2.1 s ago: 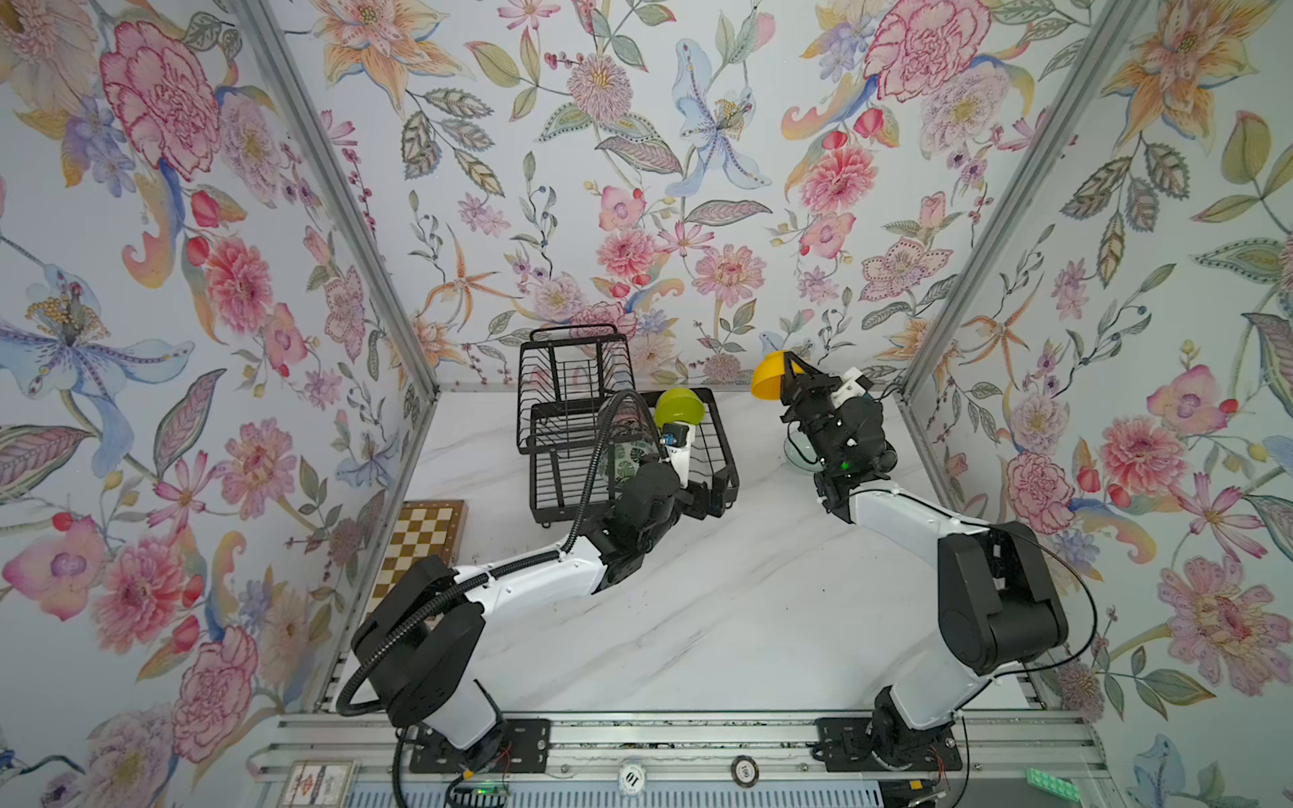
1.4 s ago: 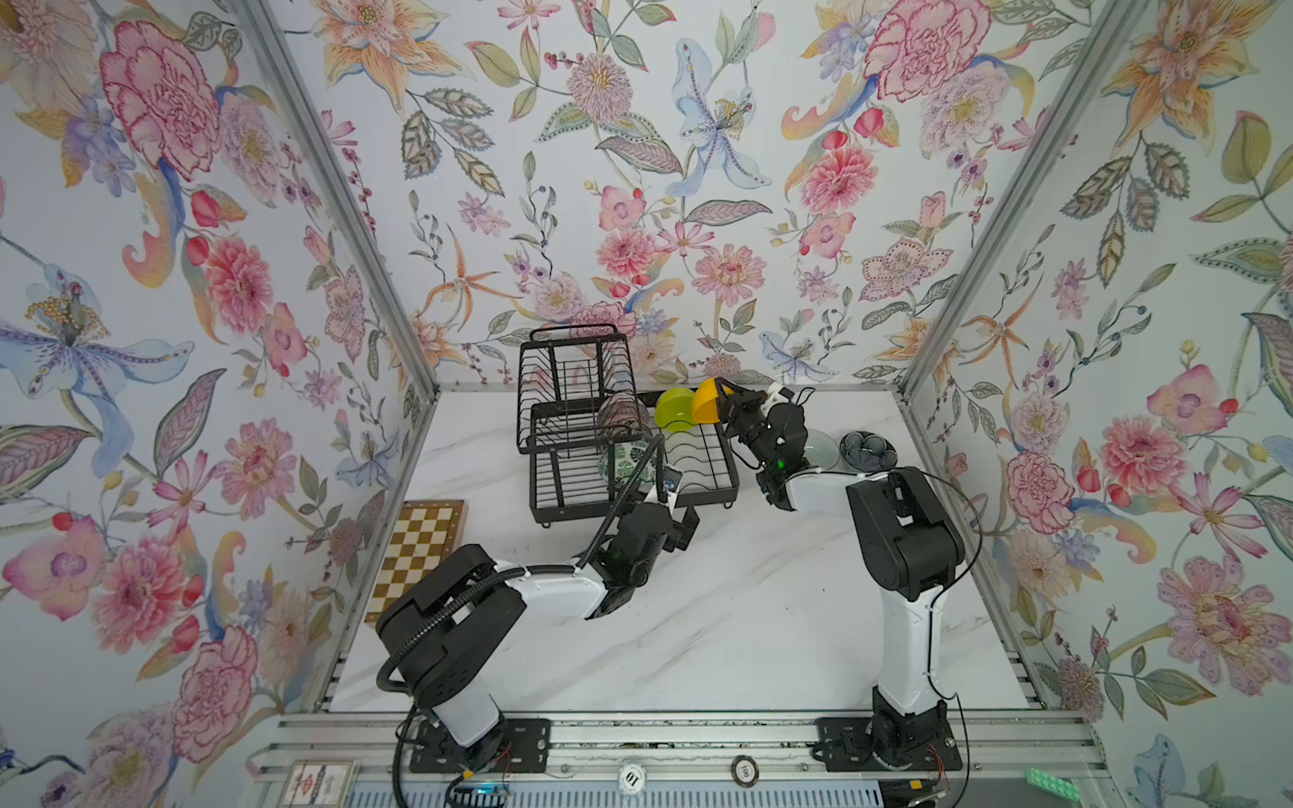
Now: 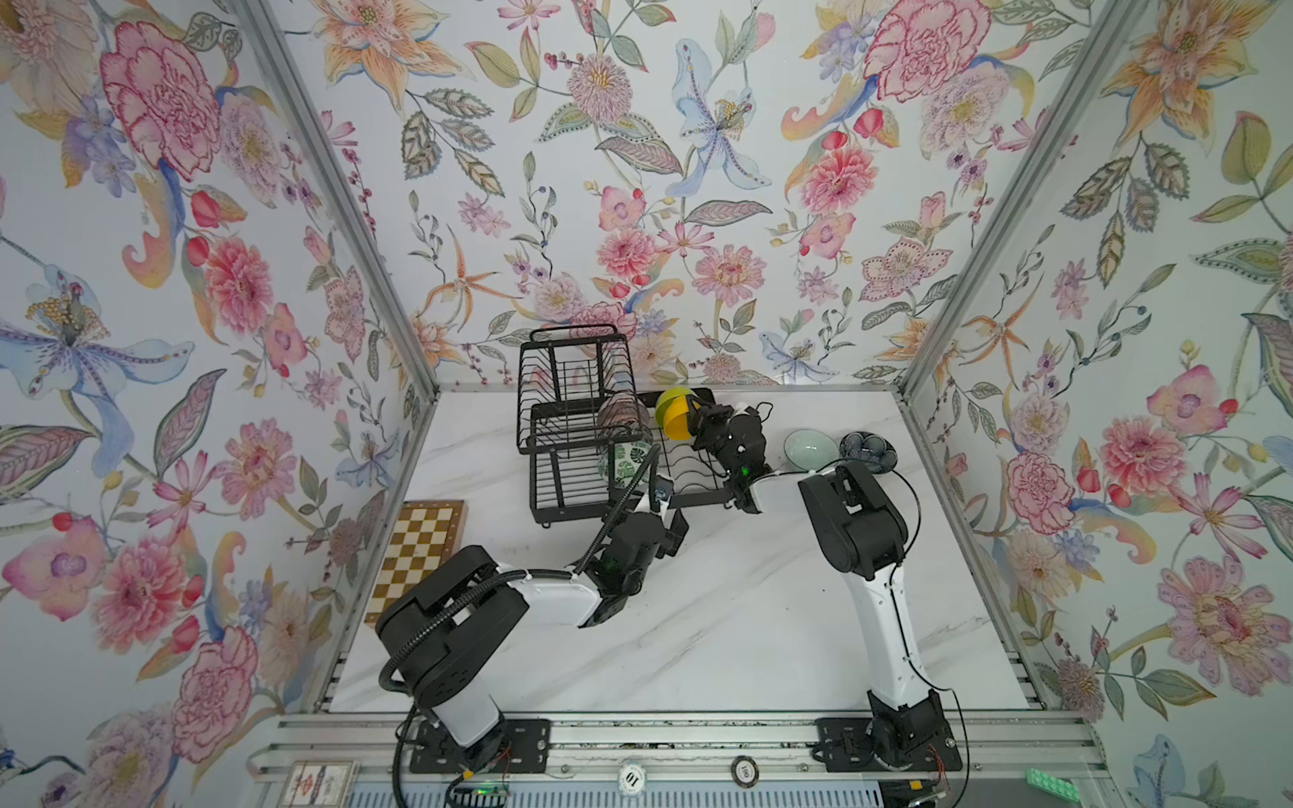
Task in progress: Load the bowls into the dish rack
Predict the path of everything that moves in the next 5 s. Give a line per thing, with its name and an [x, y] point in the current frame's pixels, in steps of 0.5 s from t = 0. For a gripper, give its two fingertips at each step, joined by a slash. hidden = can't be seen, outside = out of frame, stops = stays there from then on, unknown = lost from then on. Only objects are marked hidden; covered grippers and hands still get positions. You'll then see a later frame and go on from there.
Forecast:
robot's right gripper: [687, 395]/[686, 398] [684, 400]/[683, 402] [687, 394]/[686, 396] [683, 394]/[682, 397] [680, 392]/[679, 395] [673, 391]/[673, 394] [665, 391]/[665, 393] [657, 394]/[657, 396] [660, 394]/[660, 397] [668, 396]/[668, 398] [672, 396]/[672, 399]

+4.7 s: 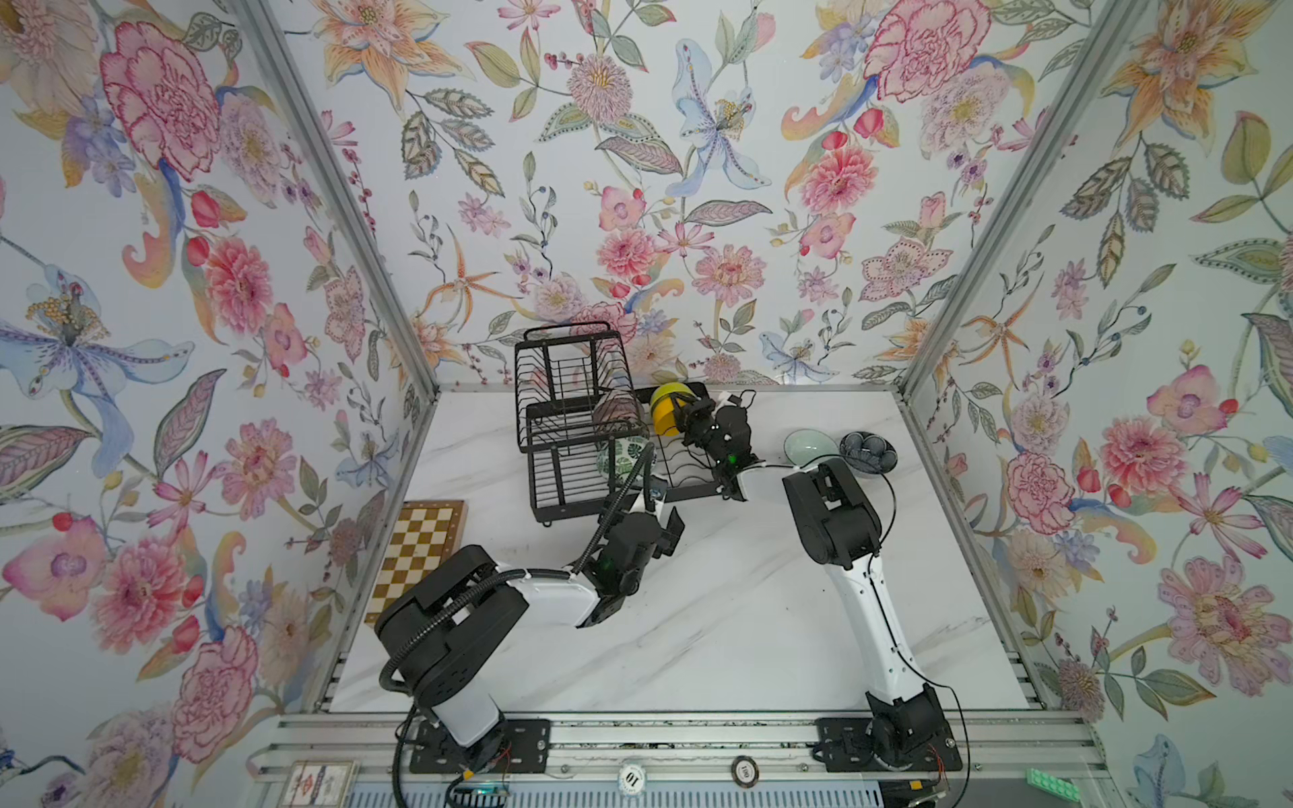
robot's left gripper: [624, 490]/[672, 509] [624, 489]/[672, 508] [624, 488]/[672, 507] [621, 484]/[670, 502] [621, 484]/[670, 502] [621, 484]/[670, 501] [620, 481]/[670, 499] [620, 481]/[669, 498] [620, 478]/[671, 496] [626, 469]/[678, 488] [665, 435]/[718, 458]
robot's right gripper: [670, 396]/[670, 398] [673, 396]/[673, 399] [676, 397]/[675, 399] [677, 399]/[676, 402] [678, 400]/[675, 408] [678, 401]/[674, 415] [679, 401]/[674, 424] [679, 400]/[673, 431] [688, 392]/[678, 433] [710, 381]/[706, 423] [786, 386]/[808, 425]

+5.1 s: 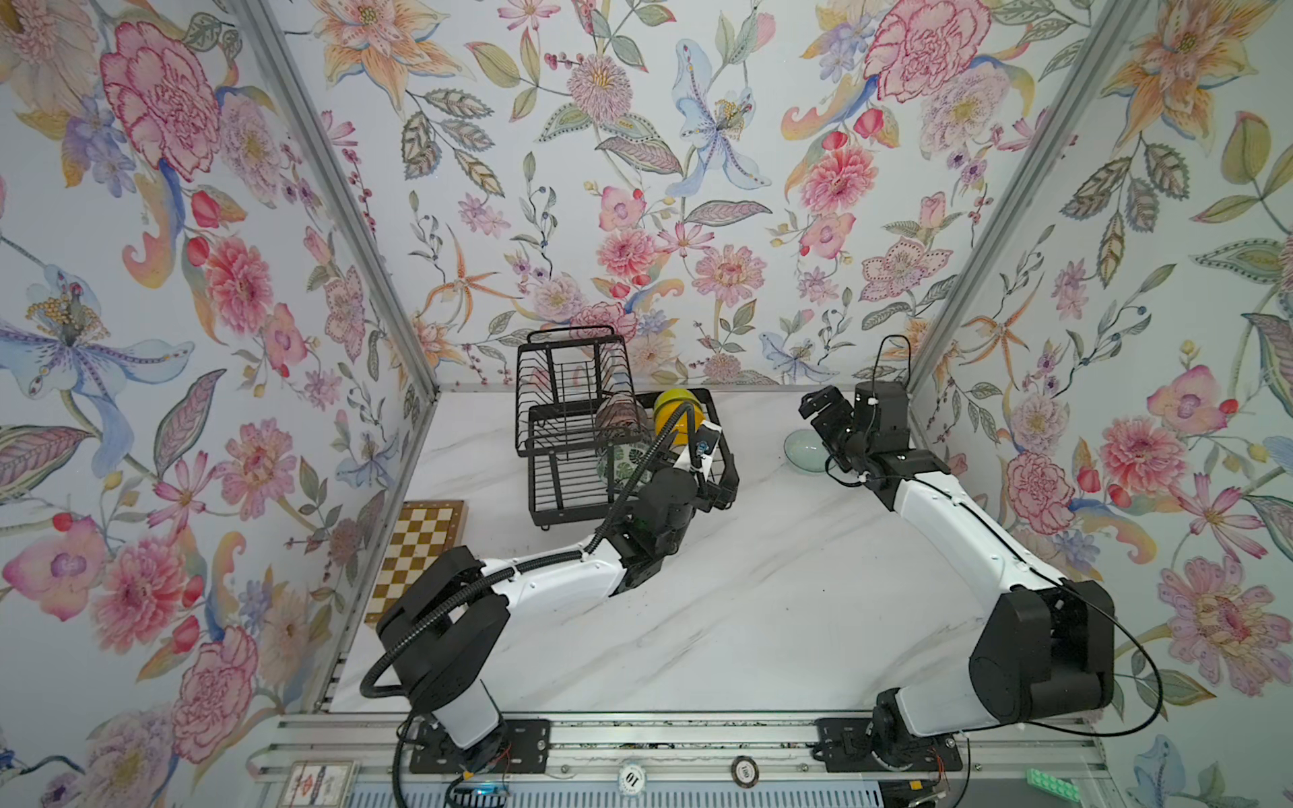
pale green bowl: [810, 448] [810, 448] [810, 448] [810, 450] [810, 458] [813, 454] [790, 441] [765, 434] [754, 429] [744, 428] [725, 433]
robot's left gripper: [679, 434]/[731, 458] [739, 439]/[788, 469] [739, 449]/[786, 481] [720, 458]/[767, 487] [710, 466]/[758, 493] [699, 470]/[749, 494] [686, 450]/[737, 460] [697, 438]/[739, 439] [712, 438]/[733, 438] [716, 432]/[723, 432] [702, 432]/[707, 432]
robot's right gripper: [804, 397]/[831, 435] [831, 450]/[859, 477] [818, 467]/[837, 488] [814, 462]/[827, 477] [819, 474]/[821, 476] [826, 476]/[828, 477] [804, 452]/[806, 453] [786, 440]/[788, 440] [773, 427]/[775, 428] [762, 430]/[765, 430] [750, 423]/[771, 427]

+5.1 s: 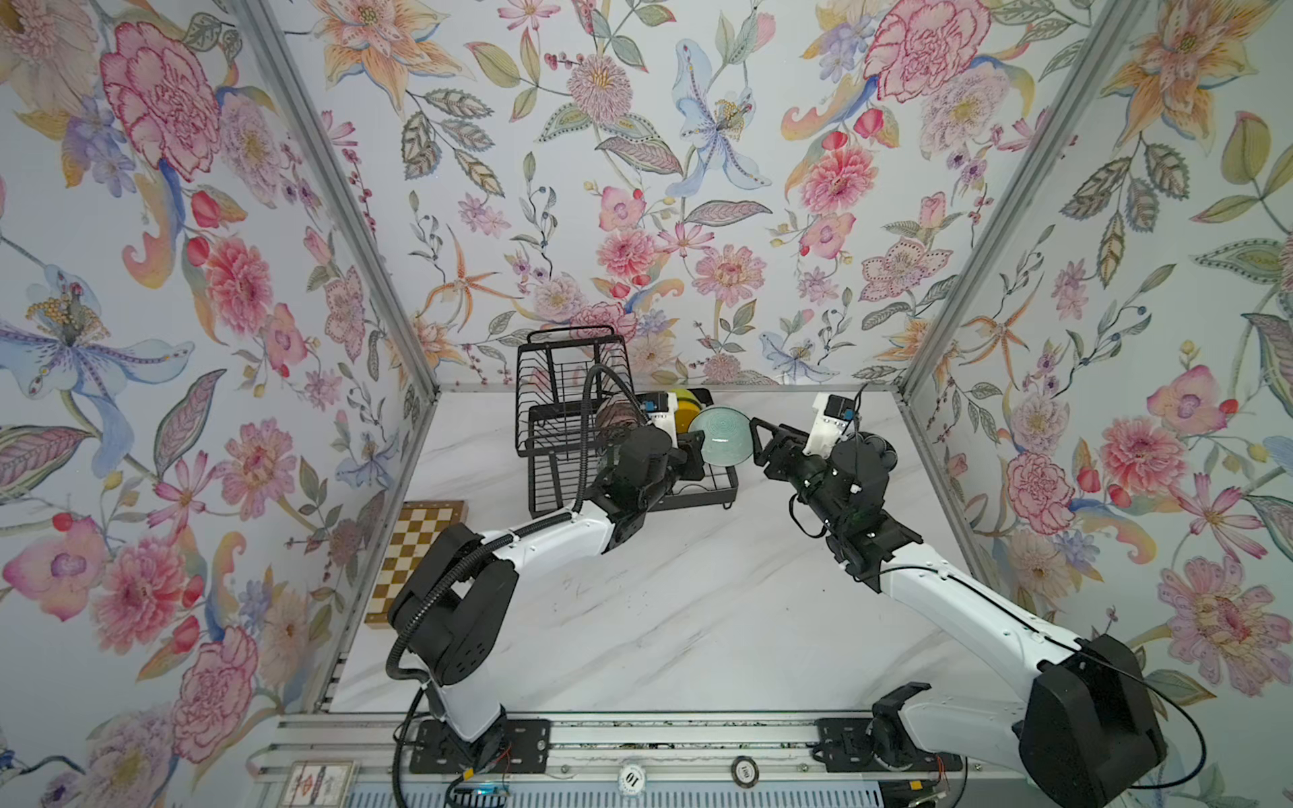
pale green bowl: [721, 434] [725, 412] [740, 419] [752, 430] [764, 442] [766, 444] [762, 440] [752, 428] [754, 391] [756, 381] [750, 380]
robot's left gripper: [698, 433]/[702, 433] [698, 410]/[703, 410] [702, 398]/[708, 398] [727, 418]/[732, 419] [734, 428]/[739, 430] [738, 433]/[743, 435] [733, 432]/[738, 434] [722, 429]/[727, 431] [712, 415]/[751, 427] [684, 401]/[739, 416] [654, 422]/[707, 437]
robot's right gripper: [753, 420]/[779, 426] [781, 407]/[811, 425] [851, 394]/[857, 433] [846, 412]/[828, 457] [833, 410]/[801, 447] [802, 405]/[781, 427] [777, 416]/[773, 421] [764, 413]/[761, 416] [778, 377]/[775, 379] [780, 368]/[777, 369] [771, 368]/[769, 370]

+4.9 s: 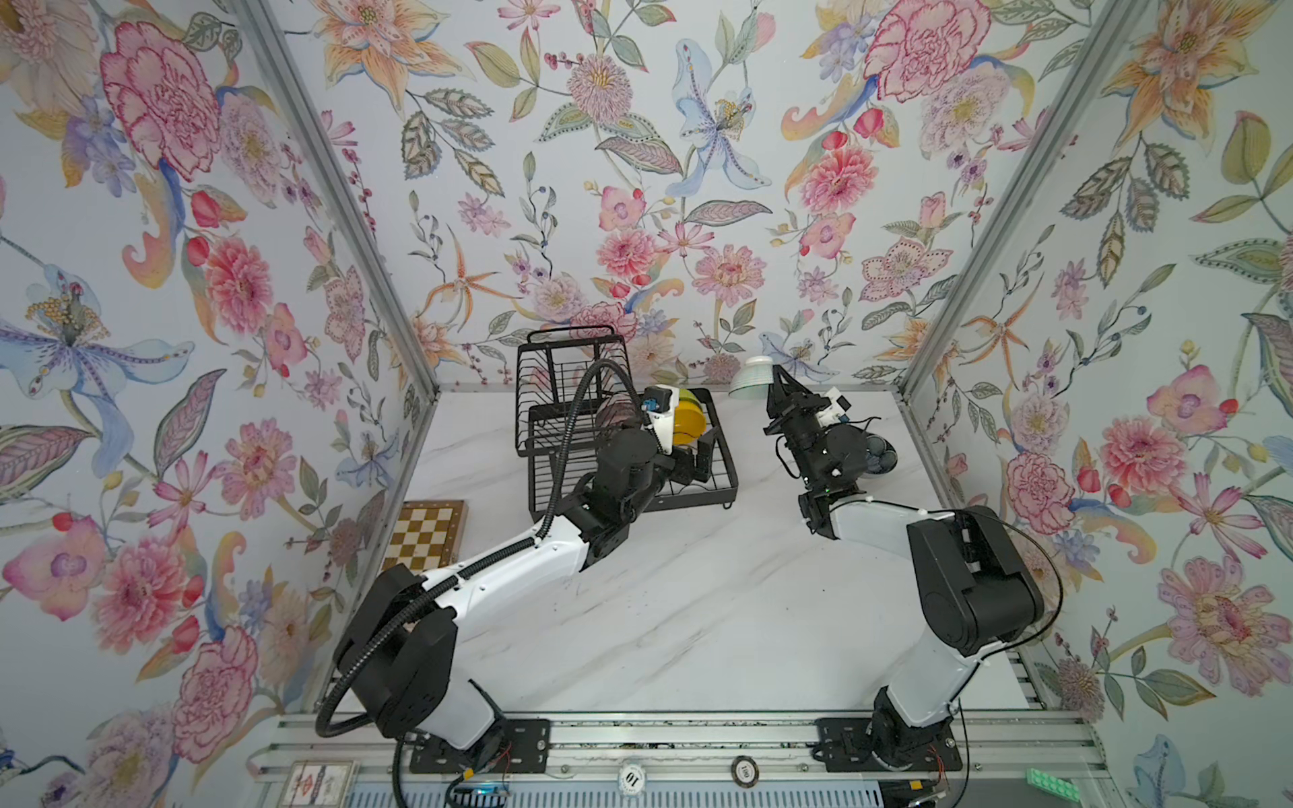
pale green bowl: [756, 376] [727, 397] [699, 418] [695, 428] [687, 434] [683, 437] [680, 440] stops
robot's left gripper: [662, 415]/[715, 430] [627, 457]/[678, 469] [607, 492]/[656, 496] stops
robot's right gripper: [775, 366]/[773, 368] [747, 378]/[746, 380] [713, 399]/[712, 401] [707, 409]/[706, 411] [699, 411]/[698, 413] [693, 414]/[692, 416] [690, 417]/[690, 420] [689, 420]/[688, 423] stops

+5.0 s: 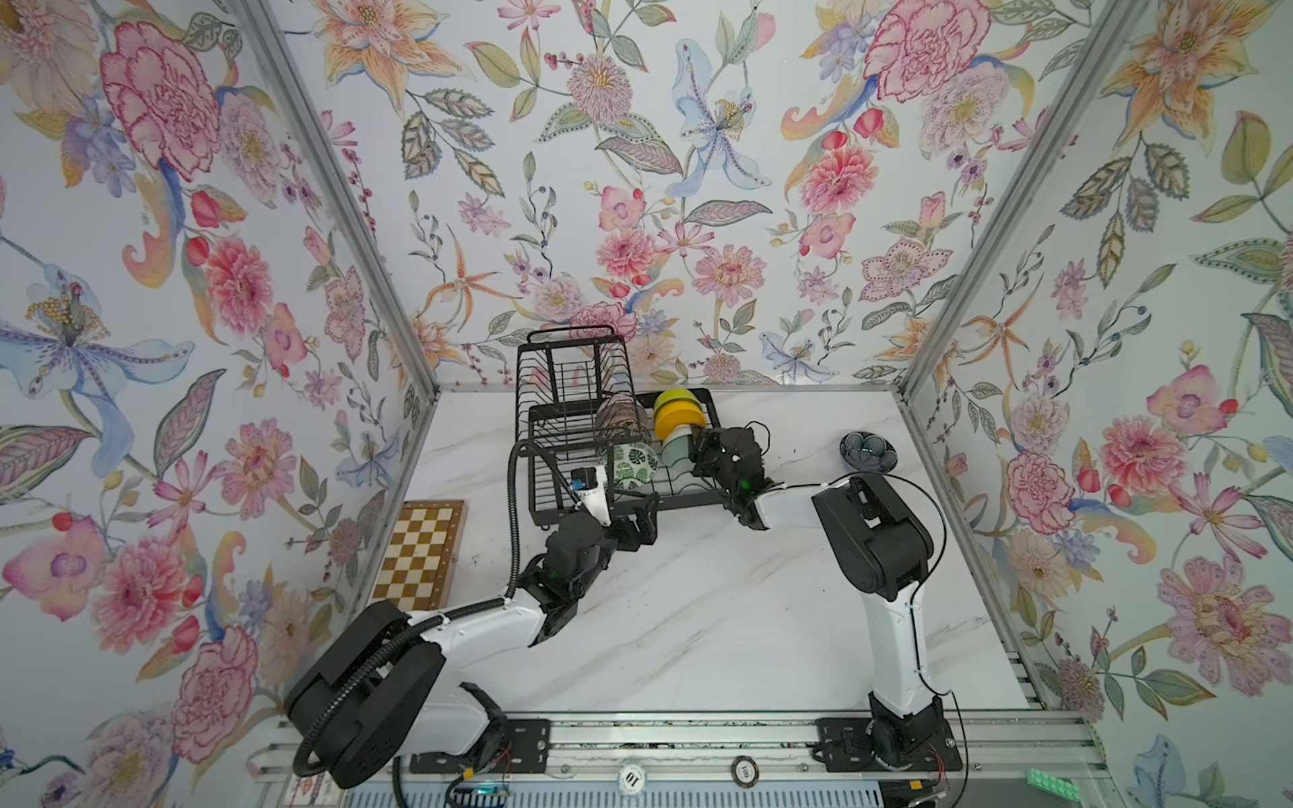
dark blue patterned bowl: [867, 452] [867, 452] [867, 452] [867, 452] [867, 452] hidden [867, 452] [867, 452] [865, 452] [865, 448] [805, 435]
robot's left gripper: [611, 496]/[656, 496] [611, 497]/[656, 497] [610, 497]/[655, 498] [607, 494]/[653, 495] [618, 495]/[667, 499] [684, 457]/[737, 483] [763, 423]/[810, 457] [774, 433]/[819, 468] [764, 451]/[808, 485] [747, 444]/[794, 475] [691, 428]/[739, 436]
robot's right gripper: [691, 425]/[689, 432] [691, 423]/[685, 436] [693, 415]/[684, 441] [701, 402]/[687, 444] [712, 402]/[705, 447] [781, 398]/[802, 439] [885, 439]/[925, 476] [878, 453]/[906, 482] [874, 463]/[883, 473] [879, 472]/[881, 475] [821, 431]/[825, 432]

